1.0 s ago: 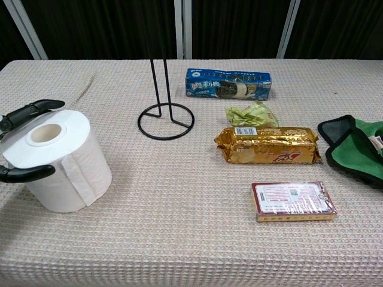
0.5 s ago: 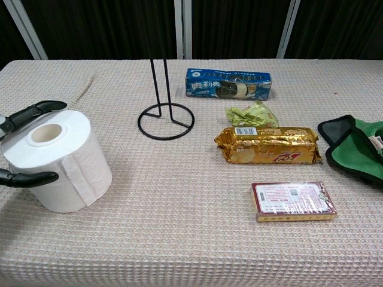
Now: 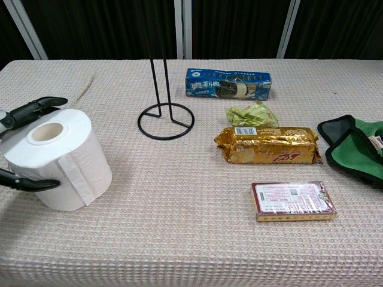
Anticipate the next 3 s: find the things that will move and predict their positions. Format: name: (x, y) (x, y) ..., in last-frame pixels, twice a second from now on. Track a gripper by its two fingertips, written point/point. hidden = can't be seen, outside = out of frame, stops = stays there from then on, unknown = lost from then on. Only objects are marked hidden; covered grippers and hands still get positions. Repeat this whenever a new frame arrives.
white toilet paper roll: (57, 160) (39, 75) hidden hidden (147, 0) (152, 14) (150, 37)
left gripper: (60, 183)/(68, 100) (36, 97)/(38, 14) outside outside outside (157, 10)/(150, 0) (135, 2)/(136, 0)

